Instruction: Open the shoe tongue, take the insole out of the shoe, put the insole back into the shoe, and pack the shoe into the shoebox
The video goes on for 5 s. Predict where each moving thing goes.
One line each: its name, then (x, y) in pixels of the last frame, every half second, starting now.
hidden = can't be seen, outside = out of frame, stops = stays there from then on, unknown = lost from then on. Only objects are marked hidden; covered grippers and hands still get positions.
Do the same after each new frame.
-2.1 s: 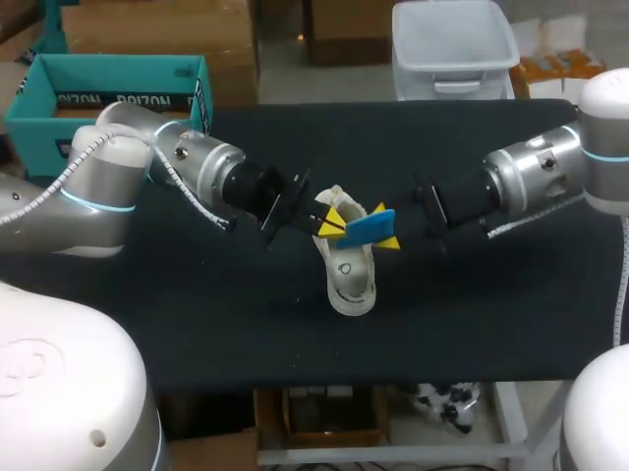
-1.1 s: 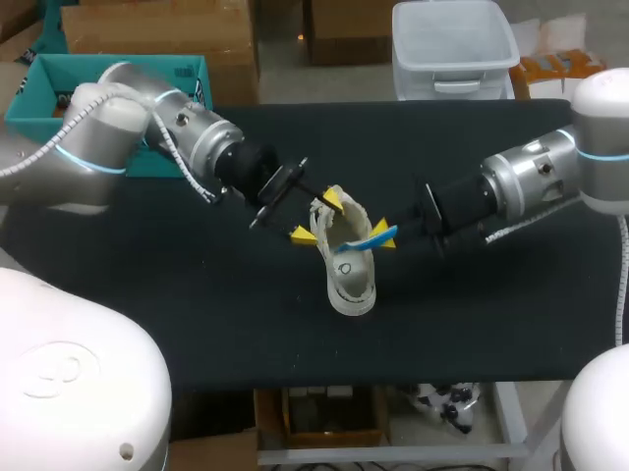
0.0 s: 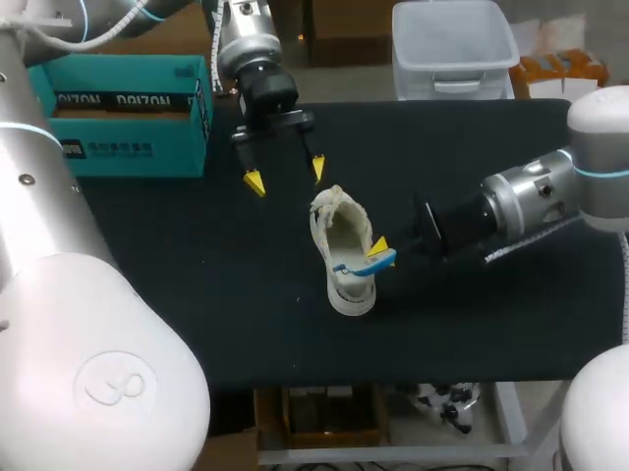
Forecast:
blue and white insole: (364, 262) (365, 261) (365, 260) (364, 260) (363, 259) (359, 262) (355, 266) stops
robot's left gripper: (291, 178) (289, 177) (284, 201) (282, 214) (281, 222) (289, 237) (306, 253) (325, 253) (329, 255) (331, 249) (332, 248)
robot's right gripper: (376, 260) (377, 259) (376, 257) (376, 257) (374, 253) (366, 264) (369, 261) (366, 260) (362, 263) (359, 264) (363, 267)

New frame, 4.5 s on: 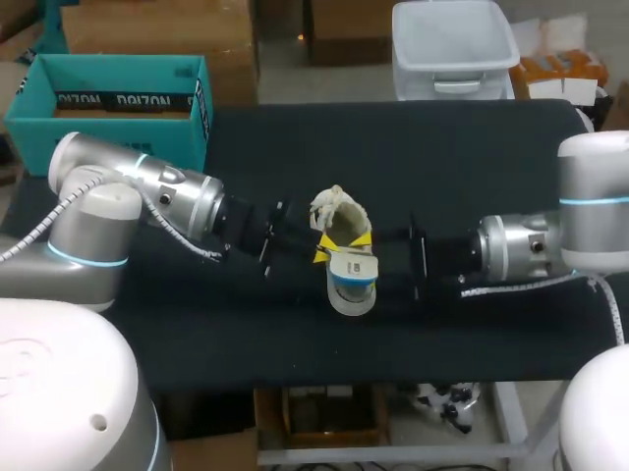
blue and white insole: (352, 264) (353, 262) (354, 261) (350, 258) (346, 254) stops

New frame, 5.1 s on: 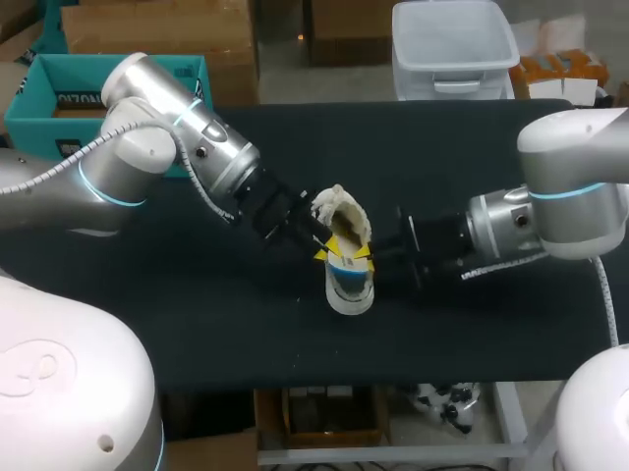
robot's left gripper: (335, 251) (334, 250) (336, 248) (339, 244) (335, 253) (337, 250) (339, 250) (339, 247) (325, 239) (310, 223) (275, 212)
robot's right gripper: (360, 263) (361, 271) (364, 267) (364, 259) (369, 261) (366, 268) (367, 270) (365, 266) (364, 273) (365, 277) (368, 283)

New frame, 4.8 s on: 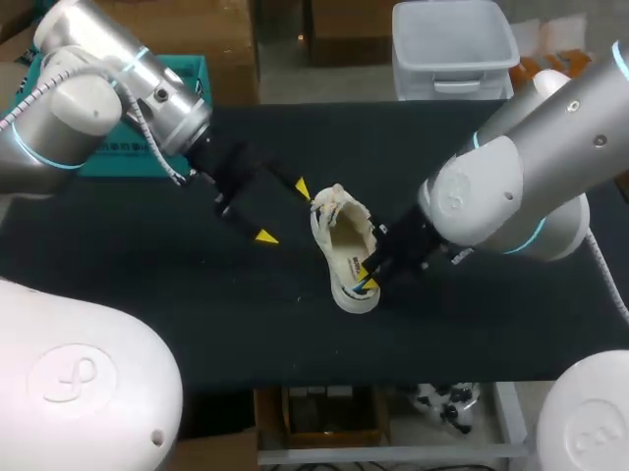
robot's left gripper: (288, 214) (259, 211) (257, 207) (263, 211) (260, 204) (264, 208) (267, 219) (283, 236) (301, 240) (322, 248) (321, 237)
robot's right gripper: (369, 283) (368, 281) (366, 261) (365, 273) (362, 275) (383, 262) (412, 254) (430, 234) (438, 224) (465, 216) (480, 211)

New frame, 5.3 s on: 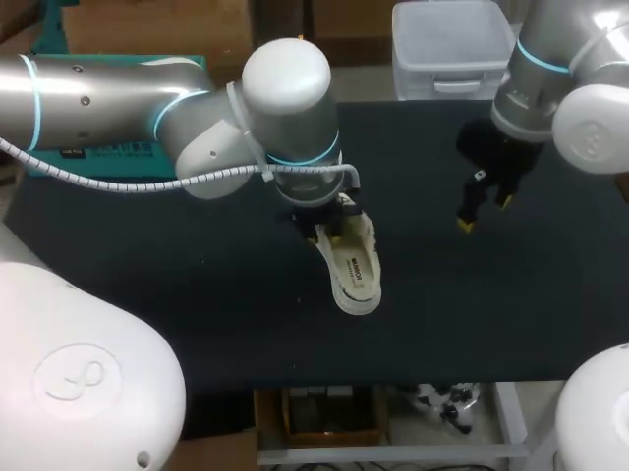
white and black sneaker: (345, 250) (335, 248) (325, 245) (315, 238) (289, 210) (239, 149) (190, 98) (145, 66) (118, 59) (119, 88) (120, 112)
blue and white insole: (347, 255) (336, 253) (325, 251) (312, 244) (285, 216) (234, 155) (186, 104) (142, 74) (116, 55) hidden hidden
robot's left gripper: (323, 234) (328, 228) (309, 222) (303, 214) (289, 182) (239, 121) (180, 55) (132, 15) (114, 33) (113, 71) (119, 77)
robot's right gripper: (485, 210) (473, 213) (467, 217) (471, 212) (478, 214) stops

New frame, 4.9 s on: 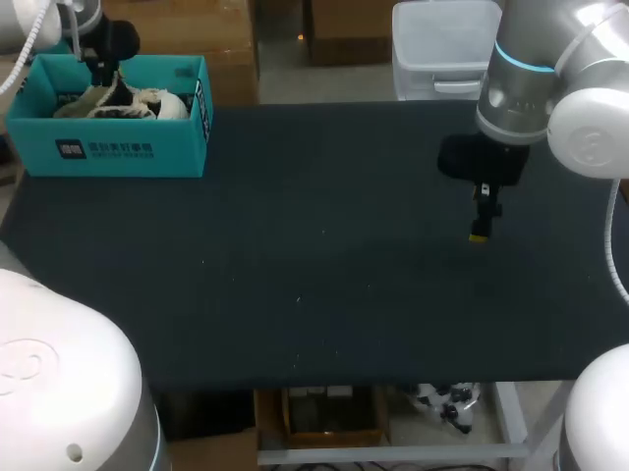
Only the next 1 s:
robot's left gripper: (118, 78) (131, 72) (155, 67)

